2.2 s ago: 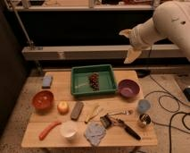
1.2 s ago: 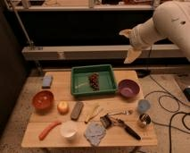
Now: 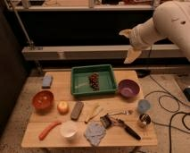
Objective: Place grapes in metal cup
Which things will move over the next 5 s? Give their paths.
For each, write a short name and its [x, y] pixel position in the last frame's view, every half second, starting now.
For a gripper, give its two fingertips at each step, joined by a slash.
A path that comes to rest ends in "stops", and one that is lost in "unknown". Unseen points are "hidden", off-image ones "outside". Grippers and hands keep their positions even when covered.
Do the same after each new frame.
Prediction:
robot's right gripper: [126, 60]/[122, 35] [121, 55]/[114, 31] [112, 53]/[97, 38] [113, 56]/[97, 43] [110, 61]/[93, 51] [108, 69]/[91, 67] [107, 75]/[90, 76] [107, 73]/[90, 76] [104, 71]/[88, 73] [101, 74]/[85, 76] [101, 75]/[85, 76]

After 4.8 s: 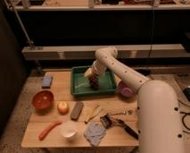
bunch of dark red grapes: [94, 81] [94, 81] [94, 81] [93, 82] [92, 82] [92, 80] [95, 73] [99, 66] [106, 65] [115, 61] [122, 64]
robot's right gripper: [101, 75]/[85, 76] [101, 74]/[85, 74] [100, 76]/[85, 76] [98, 76]/[86, 77] [91, 76]/[88, 76] [90, 71]/[89, 71] [96, 64]/[96, 64] [100, 59]/[99, 58] [107, 58]/[106, 57] [117, 53]/[116, 53] [125, 56]/[124, 55]

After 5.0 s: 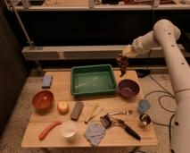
bunch of dark red grapes: [122, 64] [129, 69] [138, 62] [145, 71] [146, 72] [150, 71] [157, 69] [160, 75] [159, 84] [158, 92] [160, 96]
robot's right gripper: [125, 56]/[124, 55] [132, 61]/[131, 61] [141, 54]/[140, 54] [149, 62]/[148, 62] [149, 63]/[149, 63] [151, 62]/[150, 62] [164, 56]/[163, 56] [169, 72]/[168, 71] [167, 77]/[166, 77] [163, 84]/[162, 84] [165, 87]/[163, 87]

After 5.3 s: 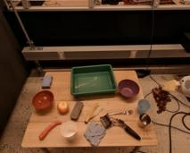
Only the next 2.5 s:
bunch of dark red grapes: [161, 99] [161, 99] [159, 102] [159, 106] [158, 110] [158, 113]
robot's right gripper: [165, 88]/[164, 88] [166, 91]/[164, 91] [165, 95]/[164, 95] [164, 99]/[163, 99] [162, 102]/[161, 102] [160, 105]/[159, 105]

